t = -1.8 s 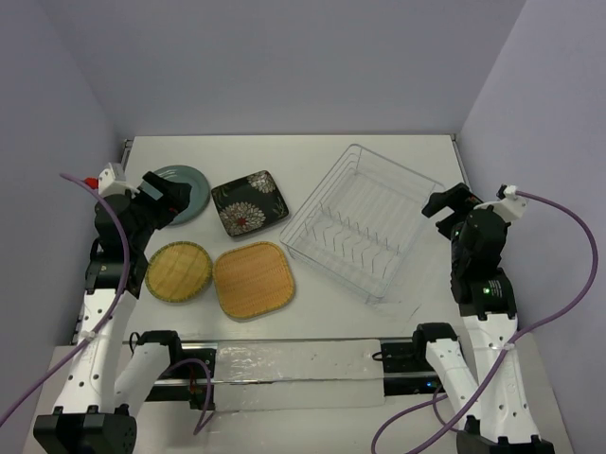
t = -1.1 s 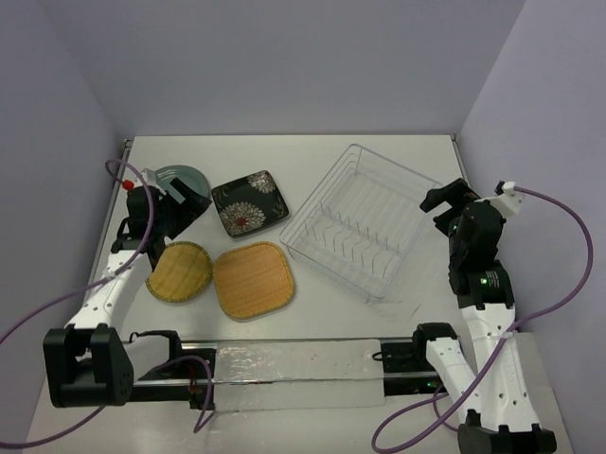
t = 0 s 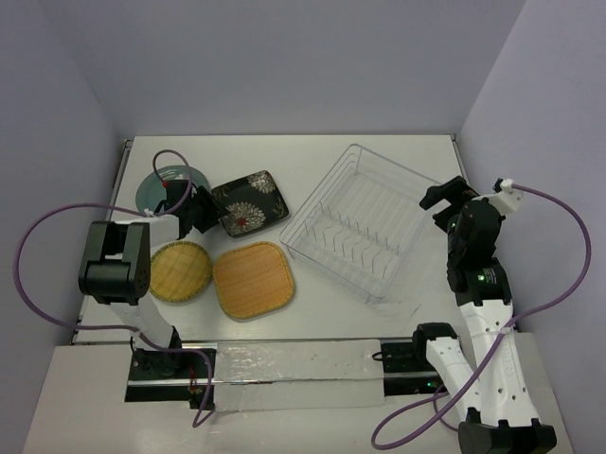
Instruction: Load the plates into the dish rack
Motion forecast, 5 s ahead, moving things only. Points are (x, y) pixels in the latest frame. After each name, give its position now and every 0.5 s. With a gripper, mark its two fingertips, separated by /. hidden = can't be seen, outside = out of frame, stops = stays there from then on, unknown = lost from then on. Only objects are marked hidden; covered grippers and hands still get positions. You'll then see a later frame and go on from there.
black floral square plate: (250, 203) (250, 203) (249, 201) (251, 167) (279, 169) (305, 186) (307, 191) (312, 193) (314, 195) (318, 201) (319, 207)
robot's left gripper: (218, 220)/(228, 211) (222, 213)/(229, 207) (225, 203)/(225, 203) (208, 174)/(208, 174) (262, 126)/(262, 126) (304, 166)/(304, 166) (305, 158)/(305, 158) (314, 169)/(314, 169) (316, 169)/(316, 169) (320, 177)/(320, 177) (323, 187)/(323, 187)
robot's right gripper: (432, 188)/(459, 210) (439, 189)/(466, 212) (449, 191)/(476, 215) (448, 191)/(474, 215) (446, 192)/(473, 215) stops

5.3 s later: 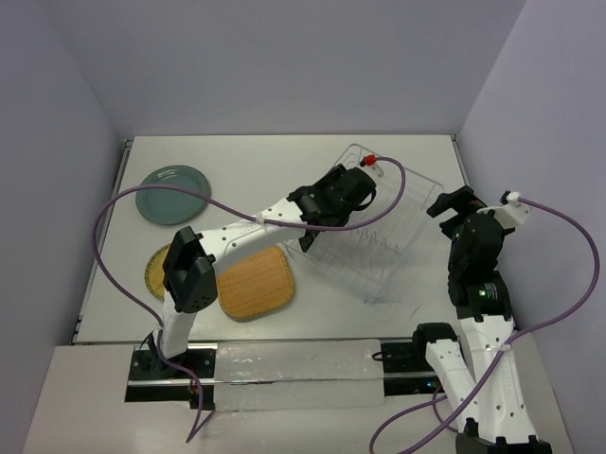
square orange woven plate: (254, 280) (254, 280) (254, 280) (254, 280) (254, 280) (254, 280) (257, 276) (257, 270) (247, 258) (246, 184) (325, 132)
robot's left gripper: (317, 184)/(324, 192) (309, 175)/(328, 195) (235, 156)/(273, 157) (208, 275)/(235, 257) (217, 310)/(238, 289) (220, 301)/(233, 281) (227, 295)/(235, 283) (232, 284)/(232, 284) (223, 274)/(223, 274) (211, 194)/(211, 194) (308, 141)/(308, 141)
robot's right gripper: (442, 194)/(470, 218) (441, 196)/(469, 219) (412, 200)/(443, 212) (351, 223)/(378, 218) (356, 220)/(384, 219) (357, 217)/(386, 219) (355, 215)/(383, 217) (354, 215)/(382, 217) (354, 215)/(382, 217) (368, 209)/(398, 211) (407, 204)/(437, 220)

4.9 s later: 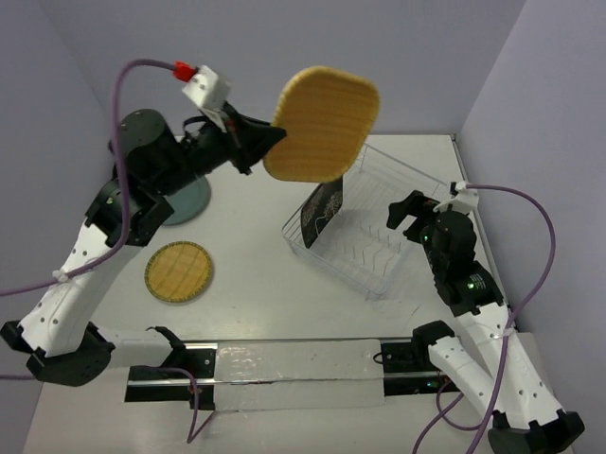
square orange woven plate: (322, 124) (344, 182) hidden hidden (336, 201) (338, 206) stops
robot's left gripper: (283, 128)/(283, 128) (335, 179)/(335, 179) (338, 179)/(338, 179) (343, 194)/(343, 194) (338, 196)/(338, 196) (341, 204)/(341, 204) (344, 207)/(344, 207) (323, 194)/(335, 202) (320, 183)/(347, 200) (226, 169)/(262, 165) (151, 252)/(169, 224)
robot's right gripper: (392, 204)/(423, 215) (436, 213)/(464, 237) (439, 215)/(467, 239) (439, 216)/(467, 240) (438, 216)/(466, 240) (438, 217)/(466, 240) (438, 217)/(466, 241) (437, 217)/(465, 240) (435, 217)/(463, 240) (413, 212)/(443, 226) (332, 223)/(359, 211)

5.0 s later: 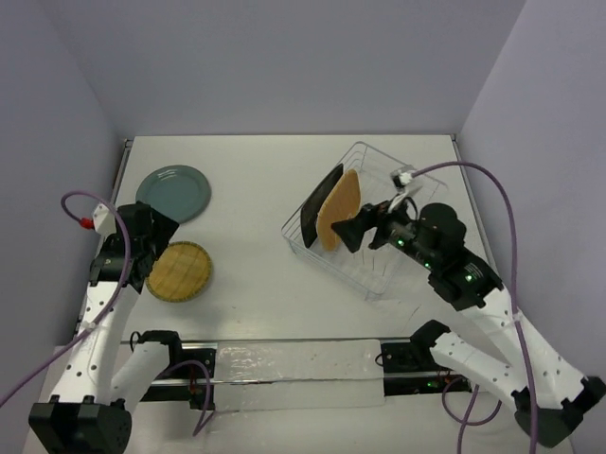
round yellow woven plate: (179, 271) (179, 271) (179, 271) (184, 262) (187, 256) (187, 244) (179, 232) (212, 182) (274, 146) (335, 176) (366, 198)
robot's left gripper: (150, 252)/(169, 224) (141, 298)/(146, 266) (157, 300)/(160, 269) (161, 285)/(163, 264) (164, 279)/(165, 266) (165, 264)/(165, 264) (153, 245)/(153, 245) (158, 195)/(158, 195) (239, 135)/(239, 135) (327, 154)/(327, 154) (363, 180)/(363, 180)
robot's right gripper: (332, 223)/(359, 211) (317, 219)/(349, 209) (341, 204)/(374, 200) (352, 202)/(384, 201) (355, 200)/(387, 200) (357, 199)/(390, 199) (360, 198)/(392, 199) (364, 200)/(397, 202) (391, 193)/(424, 202) (432, 204)/(462, 226) (436, 205)/(466, 228)

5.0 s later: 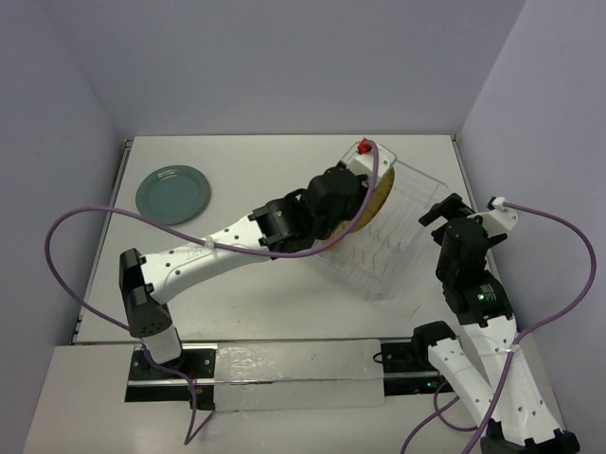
round yellow woven plate: (366, 198) hidden hidden hidden hidden (347, 224) stops
robot's left gripper: (363, 181)/(363, 181) (356, 187)/(356, 187) (354, 196)/(354, 196) (354, 203)/(354, 203) (354, 210)/(355, 212) (346, 194)/(359, 207) (262, 126)/(298, 130) (145, 207)/(167, 183) (139, 233)/(153, 206) (143, 232)/(154, 206) (149, 222)/(157, 198)
robot's right gripper: (436, 205)/(466, 228) (436, 205)/(465, 228) (434, 206)/(464, 228) (432, 206)/(462, 228) (432, 206)/(462, 228) (432, 206)/(462, 228) (420, 207)/(452, 226) (400, 195)/(431, 209) (319, 194)/(352, 185) (262, 240)/(288, 219) (269, 238)/(298, 219)

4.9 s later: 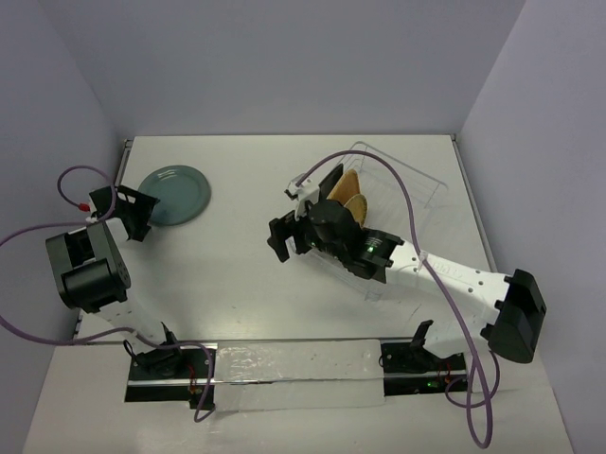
round teal plate: (173, 195) (174, 194) (174, 193) (177, 188) (183, 185) (205, 203) (213, 233) (203, 261) (209, 242) (196, 233) (185, 242)
robot's left gripper: (149, 226)/(157, 201) (151, 217)/(156, 197) (154, 215)/(156, 202) (157, 206)/(157, 206) (157, 192)/(157, 192) (180, 197)/(180, 197) (186, 202)/(186, 202) (188, 208)/(188, 208) (172, 219)/(172, 219) (172, 245)/(180, 231) (175, 253)/(183, 239)
robot's right gripper: (268, 240)/(296, 221) (273, 233)/(303, 215) (277, 229)/(307, 212) (284, 227)/(314, 210) (288, 230)/(319, 214) (288, 233)/(318, 218) (280, 238)/(309, 229) (268, 259)/(295, 256) (253, 257)/(281, 246) (230, 248)/(260, 237) (211, 231)/(242, 223)

